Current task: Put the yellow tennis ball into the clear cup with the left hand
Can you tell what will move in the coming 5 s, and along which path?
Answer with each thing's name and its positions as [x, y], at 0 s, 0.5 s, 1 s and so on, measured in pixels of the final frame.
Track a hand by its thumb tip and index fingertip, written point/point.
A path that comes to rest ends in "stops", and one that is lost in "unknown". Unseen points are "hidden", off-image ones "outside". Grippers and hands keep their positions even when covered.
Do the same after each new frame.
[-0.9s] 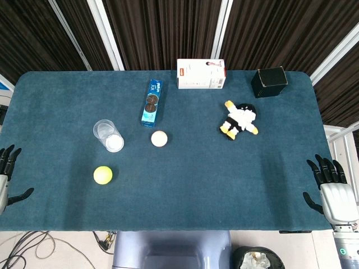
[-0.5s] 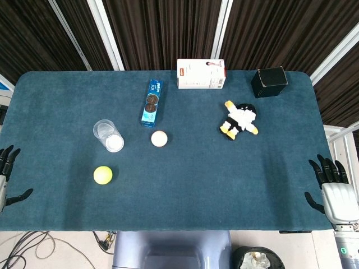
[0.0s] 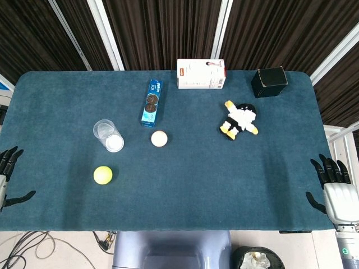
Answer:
yellow tennis ball: [103, 175] [103, 175] [103, 175] [103, 175] [103, 175] [103, 175] [103, 175] [104, 175] [108, 177] [106, 143] [98, 126]
left robot hand: [35, 192]/[23, 150] [53, 189]/[48, 148] [79, 189]/[81, 151] [97, 192]/[104, 156] [104, 193]/[112, 159] [105, 189]/[113, 159] [104, 187]/[111, 163] [105, 186]/[112, 166] [111, 189]/[118, 167] [109, 157]/[114, 132] [102, 138]/[104, 113]
right robot hand: [307, 192]/[311, 160] [306, 193]/[310, 160] [307, 192]/[312, 160] [309, 192]/[314, 159] [309, 191]/[313, 159] [307, 191]/[312, 159] [308, 191]/[313, 159] [309, 190]/[315, 158] stops

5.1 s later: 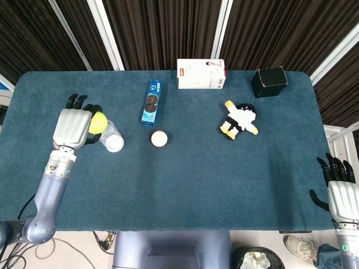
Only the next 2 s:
yellow tennis ball: [96, 123] [96, 126] [104, 133] [112, 140] [113, 140]
left robot hand: [100, 135]/[102, 110] [100, 137]/[102, 113] [103, 141]/[106, 113] [102, 142]/[106, 105] [99, 141]/[100, 100]

